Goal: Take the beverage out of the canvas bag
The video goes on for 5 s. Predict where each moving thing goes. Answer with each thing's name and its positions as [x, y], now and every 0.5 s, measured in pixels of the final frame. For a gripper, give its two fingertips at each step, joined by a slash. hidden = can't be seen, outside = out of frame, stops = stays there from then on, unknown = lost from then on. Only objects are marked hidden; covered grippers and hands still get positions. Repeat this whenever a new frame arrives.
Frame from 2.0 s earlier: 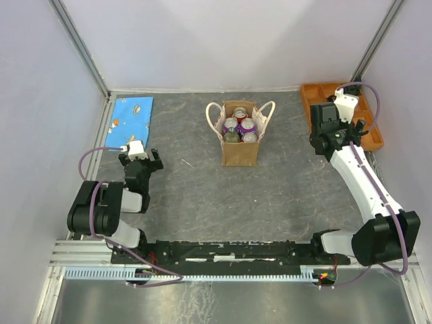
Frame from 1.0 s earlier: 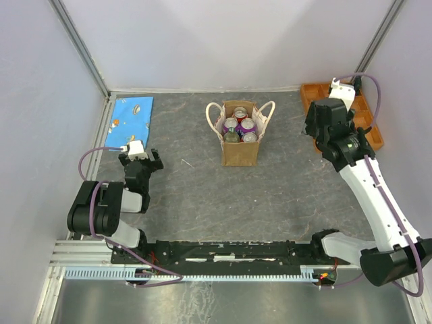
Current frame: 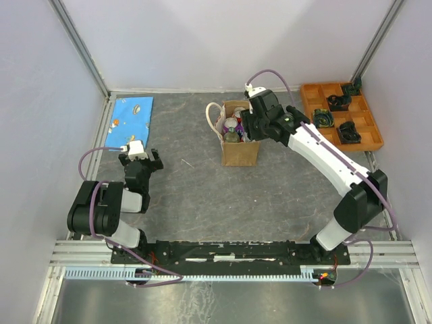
red cola can: [249, 141] [249, 141] [249, 141] hidden hidden hidden hidden [252, 138] [256, 123] hidden hidden
robot's right gripper: [246, 136]/[259, 132] [241, 134]/[255, 129] [240, 141]/[258, 134] [240, 145]/[258, 138] [240, 144]/[256, 138] [241, 144]/[256, 139] [241, 143]/[257, 139] [245, 136]/[261, 131] [248, 114]/[266, 109] [273, 88]/[295, 84] [313, 101]/[335, 103]

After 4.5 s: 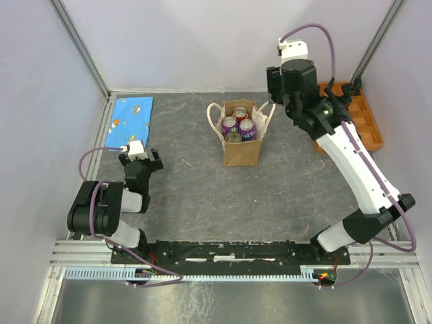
robot's right gripper: [276, 87]/[298, 83] [314, 104]/[335, 105] [298, 129]/[317, 130] [290, 134]/[306, 136] [288, 135]/[304, 137] [288, 134]/[305, 136] [289, 120]/[311, 123] [289, 80]/[314, 82] [245, 109]/[263, 102] [239, 130]/[256, 121] [243, 136]/[259, 126]

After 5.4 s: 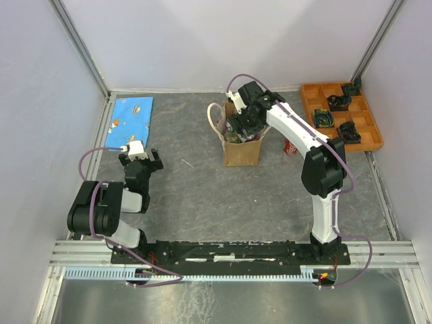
purple soda can: [248, 135] [248, 135] [248, 133] [255, 110] [262, 87] [268, 91] [272, 104] [276, 117] [270, 125] [272, 131] [274, 136]
robot's right gripper: [242, 141]/[258, 130] [242, 140]/[256, 130] [243, 137]/[255, 129] [245, 126]/[259, 119] [254, 89]/[273, 82] [279, 80]/[300, 77] [286, 101]/[305, 101] [269, 114]/[286, 114] [261, 123]/[277, 122] [265, 128]/[281, 129] [267, 135]/[283, 136]

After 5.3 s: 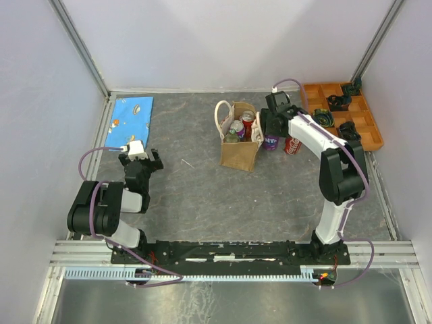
purple soda can: [272, 138] [261, 132] [261, 131] [269, 126] [276, 120] [273, 137] [269, 141] stops
second purple soda can: [236, 131] [230, 130] [226, 131] stops
second red cola can: [247, 123] [237, 120] [233, 121] [233, 121] [233, 121] [233, 121] [233, 121] [233, 121] [233, 121] [233, 121] hidden
robot's right gripper: [263, 135]/[279, 136] [252, 128]/[267, 128] [252, 127]/[267, 127] [260, 119]/[277, 118] [269, 116]/[286, 115] [265, 135]/[281, 135] [262, 138]/[277, 138] [260, 135]/[280, 134] [269, 103]/[292, 104] [243, 106]/[257, 102] [224, 135]/[236, 128]

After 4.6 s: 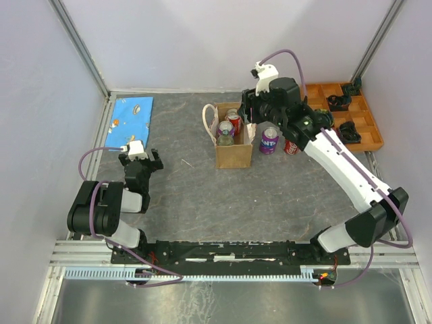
clear glass bottle: [225, 141] [225, 141] [225, 141] [225, 141] [225, 141] [225, 138] [226, 132] [254, 105] hidden [297, 163] [297, 166]
robot's right gripper: [238, 111]/[251, 106] [222, 136]/[235, 129] [219, 138]/[232, 130] [220, 137]/[230, 131] [222, 132]/[227, 130] [221, 130]/[227, 128] [220, 120]/[226, 117] [244, 84]/[252, 80] [289, 116]/[297, 114] [292, 148]/[300, 147] [297, 150]/[304, 150]

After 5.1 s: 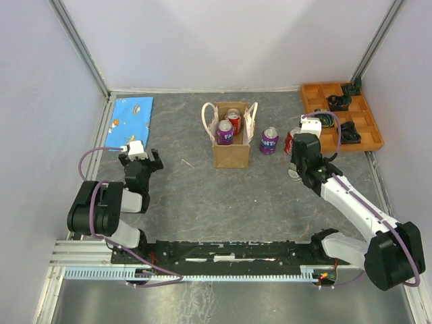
second purple soda can: [225, 132] [225, 132] [225, 132] [225, 132] [225, 132] [225, 132] [225, 132] [225, 133] [225, 133] [225, 133] [225, 119]
robot's right gripper: [296, 150]/[303, 150] [294, 148]/[302, 149] [290, 142]/[310, 145] [276, 87]/[298, 88] [220, 113]/[236, 107] [216, 128]/[234, 122] [215, 129]/[234, 123] [218, 132]/[236, 127] [218, 131]/[234, 127] [218, 131]/[233, 127] [216, 125]/[231, 120]

